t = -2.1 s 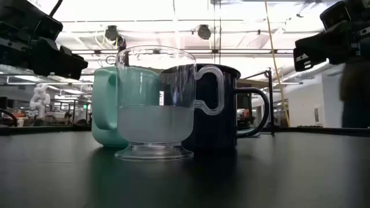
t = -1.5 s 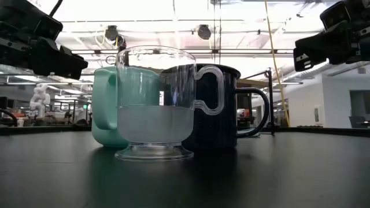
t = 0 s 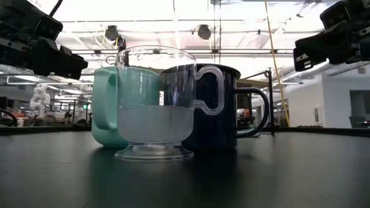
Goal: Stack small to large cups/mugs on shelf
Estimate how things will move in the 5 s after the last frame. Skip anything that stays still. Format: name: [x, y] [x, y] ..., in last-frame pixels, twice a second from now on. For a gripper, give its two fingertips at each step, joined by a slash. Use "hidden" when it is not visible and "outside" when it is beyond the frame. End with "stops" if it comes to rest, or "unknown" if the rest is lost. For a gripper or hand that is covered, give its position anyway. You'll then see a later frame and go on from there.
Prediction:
left gripper: [86, 64]/[87, 65] [86, 64]/[87, 65] [86, 64]/[87, 65] [86, 64]/[87, 65] [86, 64]/[87, 65] [86, 63]/[87, 64] [88, 49]/[90, 51] [85, 24]/[88, 27] outside outside outside

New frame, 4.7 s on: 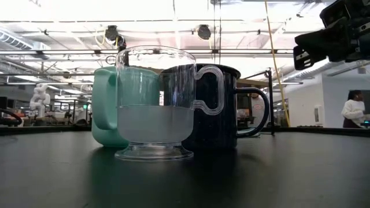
left gripper: outside outside outside [143, 12]/[146, 12] [152, 4]/[154, 4] [165, 10]/[167, 10] [162, 25]/[166, 24] [156, 41]/[162, 40] [141, 29]/[163, 49] [129, 43]/[158, 68] [129, 57]/[158, 78]

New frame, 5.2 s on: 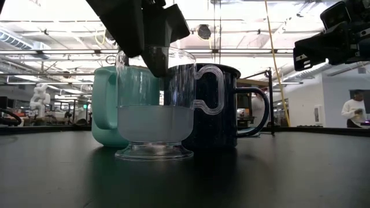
clear plastic footed mug: [158, 102] [159, 104] [156, 95] [167, 45] [172, 7] hidden hidden [136, 4] [120, 9] [132, 7] [134, 3]
left gripper: [132, 57]/[160, 77] [147, 68]/[159, 73] [138, 57]/[144, 55] outside outside outside outside outside [95, 5]/[98, 3] [96, 3]/[99, 2] outside

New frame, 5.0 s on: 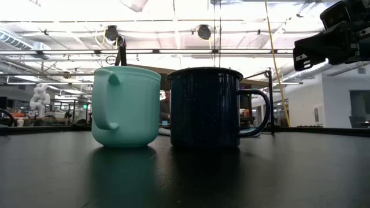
clear plastic footed mug: [134, 3] [148, 22] [150, 47] [149, 51] [143, 52] [144, 53] stops
left gripper: outside [142, 13]/[145, 11] [142, 35]/[145, 34] [139, 41]/[142, 40] [132, 40]/[135, 39] [133, 43]/[136, 42] [134, 45]/[136, 44] [135, 50]/[139, 50] [135, 40]/[143, 44] [132, 3]/[138, 4] outside

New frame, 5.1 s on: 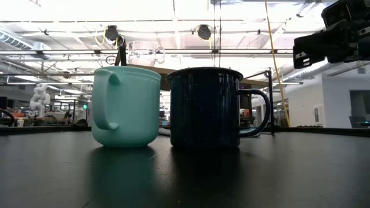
left gripper: outside outside [74, 9]/[88, 13] [78, 19]/[90, 21] [76, 16]/[88, 19] [85, 21]/[95, 23] [97, 27]/[105, 28] [122, 36]/[125, 32] [142, 41]/[145, 38] [143, 52]/[148, 50] [126, 49]/[139, 51]

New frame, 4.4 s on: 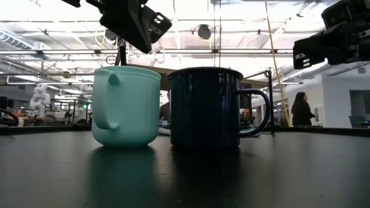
mint green mug: [126, 106] [126, 106] [126, 106] [126, 106] [126, 106] [126, 106] [128, 92] [128, 58] [120, 25] [146, 5] hidden
dark blue enamel mug: [210, 108] [210, 108] [210, 108] [210, 108] [210, 108] [210, 108] [210, 108] [212, 108] [217, 108] stops
left gripper: [146, 53]/[150, 50] [130, 50]/[141, 51] [113, 46]/[131, 51] [99, 48]/[122, 55] [91, 71]/[115, 71] [90, 85]/[109, 81] [100, 71]/[106, 69] [103, 50]/[110, 49] outside outside outside

